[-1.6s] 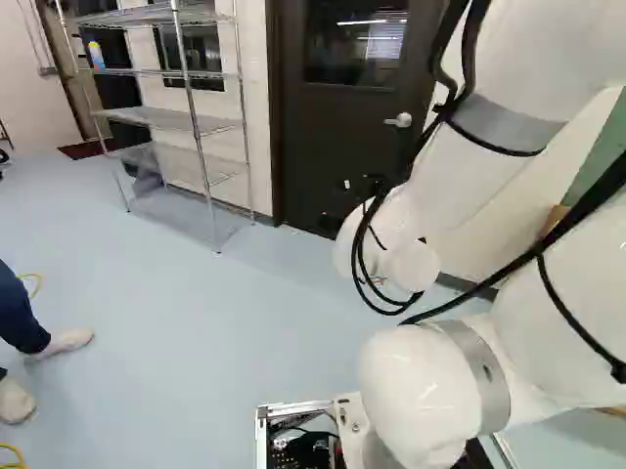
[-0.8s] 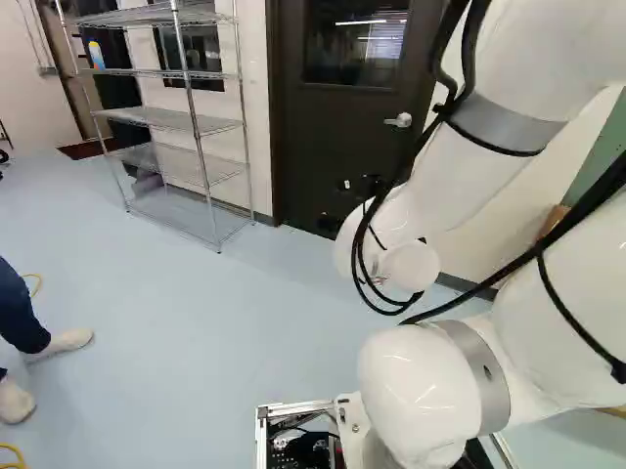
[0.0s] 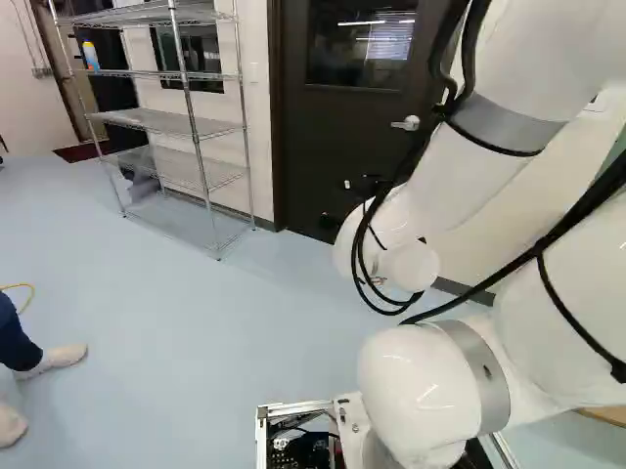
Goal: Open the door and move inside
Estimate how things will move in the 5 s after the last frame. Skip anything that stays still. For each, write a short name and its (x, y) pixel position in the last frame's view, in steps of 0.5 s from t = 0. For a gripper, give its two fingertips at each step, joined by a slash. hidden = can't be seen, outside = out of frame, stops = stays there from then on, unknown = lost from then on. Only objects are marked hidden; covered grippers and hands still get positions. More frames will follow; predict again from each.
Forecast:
dark door with window: (356, 112) (353, 115) (350, 118) (333, 122) (305, 127) (280, 131) (263, 135) (265, 138) (270, 141) stops

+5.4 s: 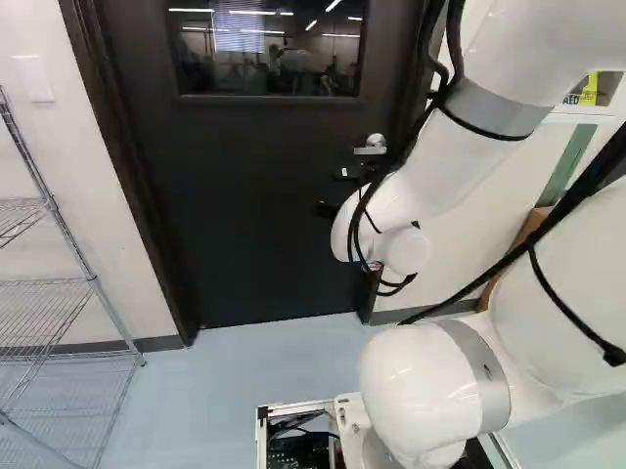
robot's right gripper: (321, 201)/(363, 199) (321, 187)/(363, 186) (321, 173)/(362, 172) (320, 159)/(362, 158) (324, 144)/(365, 145) (327, 132)/(369, 133) (323, 130)/(363, 130) (322, 136)/(361, 134) (323, 146)/(360, 143) (321, 156)/(357, 154) (319, 167)/(354, 164)

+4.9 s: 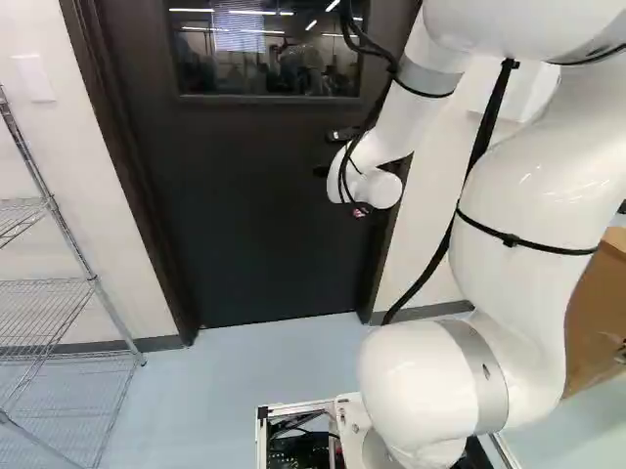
robot's right gripper: (319, 165)/(355, 162) (318, 174)/(353, 172) (323, 180)/(358, 177) (327, 172)/(364, 170) (328, 163)/(366, 161) (329, 152)/(368, 150) (330, 141)/(370, 139) (330, 136)/(369, 134) (328, 135)/(367, 133) (328, 138)/(366, 135) (327, 148)/(364, 146)

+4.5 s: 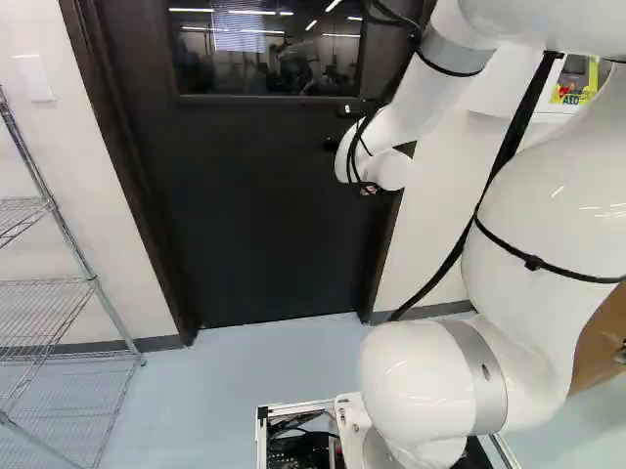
robot's right gripper: (328, 138)/(366, 135) (327, 148)/(364, 146) (326, 158)/(362, 156) (325, 167)/(360, 165) (324, 174)/(358, 172) (321, 170)/(355, 167) (318, 166)/(351, 163) (315, 164)/(347, 161) (309, 161)/(340, 158) (304, 158)/(334, 154) (298, 155)/(326, 151)

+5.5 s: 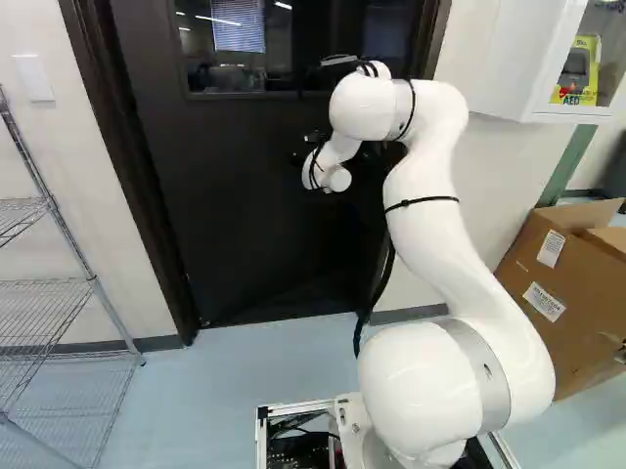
robot's right gripper: (294, 153)/(322, 148) (294, 152)/(321, 148) (294, 152)/(321, 148) (295, 153)/(323, 149) (301, 156)/(330, 152) (307, 160)/(337, 156) (310, 164)/(341, 160) (314, 167)/(347, 164) (319, 172)/(354, 169) (325, 177)/(362, 175) (328, 180)/(366, 179)

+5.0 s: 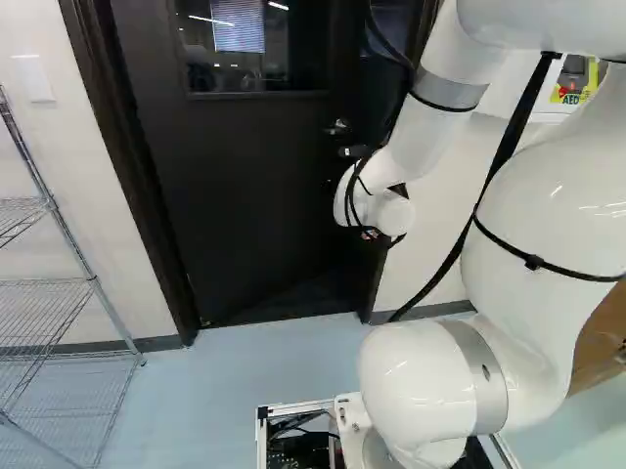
dark door with window: (260, 134) (260, 134) (258, 134) (246, 137) (229, 142) (213, 146) (206, 150) (217, 152) (231, 154) (244, 157) (245, 161)

